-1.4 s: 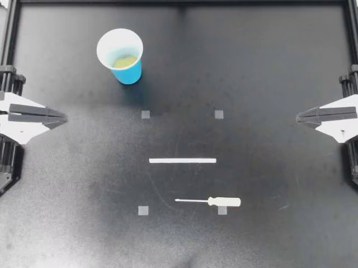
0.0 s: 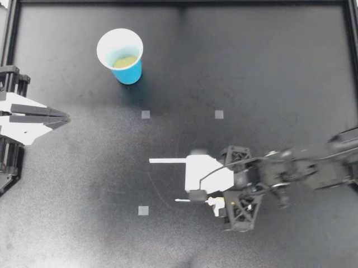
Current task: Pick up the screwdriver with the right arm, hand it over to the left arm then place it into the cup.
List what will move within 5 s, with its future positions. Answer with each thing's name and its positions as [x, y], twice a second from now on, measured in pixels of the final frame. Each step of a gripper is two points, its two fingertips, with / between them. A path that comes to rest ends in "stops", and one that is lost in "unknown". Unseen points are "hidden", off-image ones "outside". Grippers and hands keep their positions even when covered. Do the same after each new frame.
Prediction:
yellow-handled screwdriver: [211, 202] [211, 202] [211, 202] [206, 202] [193, 171] [175, 151] [157, 136] [156, 137] [152, 128] [137, 88] [131, 79]
left gripper: [70, 116]/[70, 120] [70, 116]/[70, 120] [70, 117]/[70, 120] [83, 122]/[83, 125] [110, 116]/[110, 140] [135, 115]/[134, 143] [158, 116]/[157, 143] [158, 126]/[158, 131] [154, 117]/[154, 122] [135, 73]/[137, 78] [128, 53]/[134, 63]
right gripper: [219, 183]/[218, 211] [216, 189]/[216, 212] [216, 196]/[215, 207] [212, 199]/[211, 206] [194, 165]/[195, 177] [176, 145]/[177, 158] [158, 131]/[159, 143] [158, 129]/[157, 145] [161, 117]/[159, 145] [182, 107]/[180, 137] [186, 106]/[185, 136]

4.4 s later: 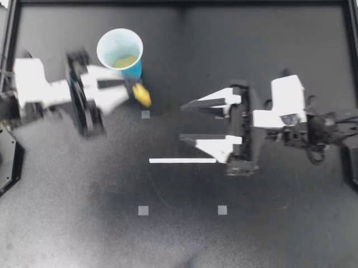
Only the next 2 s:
yellow-handled screwdriver: [138, 90] [132, 81] [126, 71] [121, 63] [121, 63]
left gripper: [136, 77]/[137, 82] [129, 57]/[134, 66] [122, 37]/[132, 50] [116, 23]/[129, 40] [115, 28]/[128, 49]
right gripper: [181, 107]/[179, 137] [185, 106]/[184, 136] [189, 105]/[188, 135] [193, 105]/[192, 134] [193, 104]/[192, 133]

